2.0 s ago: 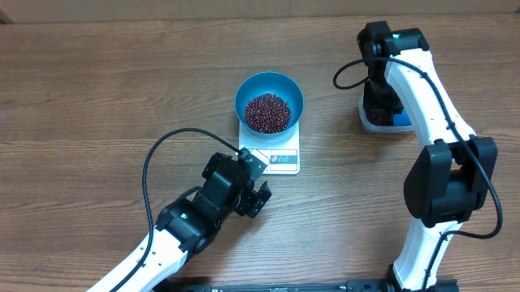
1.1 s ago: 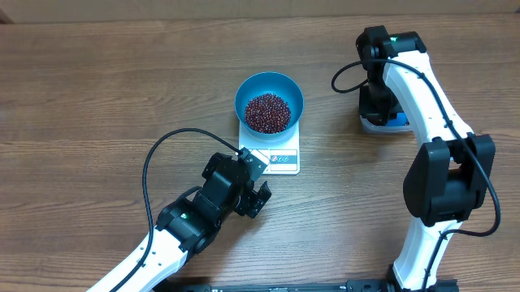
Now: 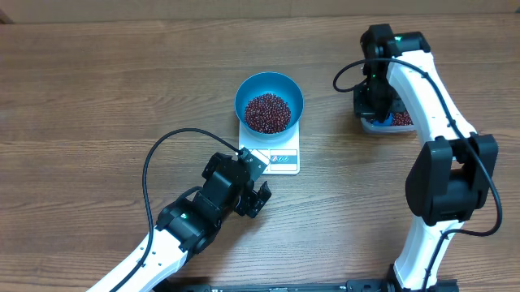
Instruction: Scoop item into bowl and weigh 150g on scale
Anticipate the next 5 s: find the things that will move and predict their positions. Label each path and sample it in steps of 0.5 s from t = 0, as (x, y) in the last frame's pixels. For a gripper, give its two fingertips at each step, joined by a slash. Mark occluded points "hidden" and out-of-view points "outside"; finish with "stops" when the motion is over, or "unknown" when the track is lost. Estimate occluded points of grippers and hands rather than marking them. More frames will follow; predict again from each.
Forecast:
blue measuring scoop: (383, 114) (383, 112) (383, 111) (385, 109) (385, 109) (387, 108) (390, 108) (392, 107) (395, 103) (392, 96) (387, 87)
robot's right gripper: (371, 120)/(371, 120) (372, 120)/(372, 120) (376, 120)/(376, 120) (377, 118)/(377, 118) (378, 118)/(378, 118) (385, 118)/(385, 118) (398, 117)/(398, 117) (400, 116)/(400, 116) (406, 112)/(406, 112) (404, 107)/(404, 107) (400, 99)/(400, 99)

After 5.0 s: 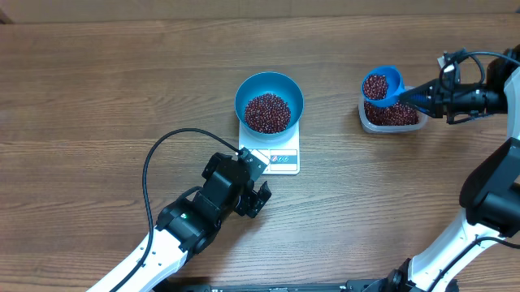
blue measuring scoop: (387, 87) (358, 72) (316, 68) (299, 68) (289, 75) (285, 82) (284, 88) stops
robot's right gripper: (400, 99)/(400, 99) (375, 84)/(375, 84) (333, 81)/(333, 81) (312, 79)/(312, 79) (299, 84)/(299, 84) (289, 95)/(289, 95) (291, 102)/(291, 102) (286, 106)/(286, 106) stops

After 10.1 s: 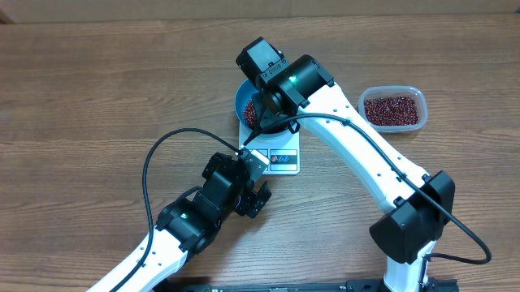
robot's right gripper: (280, 109)/(280, 109) (281, 107)/(281, 107) (283, 106)/(283, 106) (284, 105)/(284, 105) (280, 104)/(280, 104) (340, 75)/(340, 75) (398, 83)/(398, 83) (388, 116)/(388, 116) (393, 116)/(393, 116) (390, 119)/(390, 119) (381, 126)/(381, 126)

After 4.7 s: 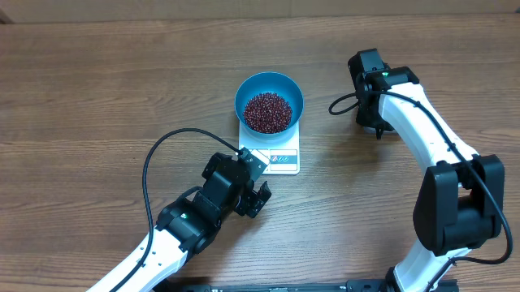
blue measuring scoop: hidden hidden hidden hidden (383, 112) (387, 110) (394, 105) (394, 105) (392, 107) (389, 106) (385, 90)
robot's right gripper: (390, 122)/(390, 122) (378, 126)/(378, 126) (375, 125)/(375, 125) (369, 119)/(369, 119) (375, 116)/(375, 116) (380, 120)/(380, 120) (392, 114)/(392, 114) (393, 113)/(393, 113) (393, 118)/(393, 118) (390, 117)/(390, 117) (386, 108)/(386, 108)

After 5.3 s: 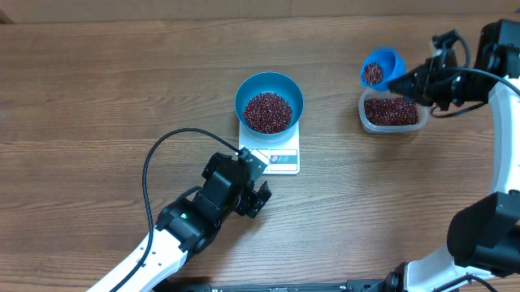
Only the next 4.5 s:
blue measuring scoop: (384, 70) (343, 59) (297, 76) (286, 77) (282, 78) (283, 78) (283, 78) (285, 75) stops
robot's right gripper: (390, 87)/(390, 87) (348, 78)/(348, 78) (304, 97)/(304, 97) (290, 98)/(290, 98) (292, 97)/(292, 97) (293, 97)/(293, 97) (293, 97)/(293, 97) (293, 97)/(293, 97) (299, 93)/(299, 93) (298, 94)/(298, 94)

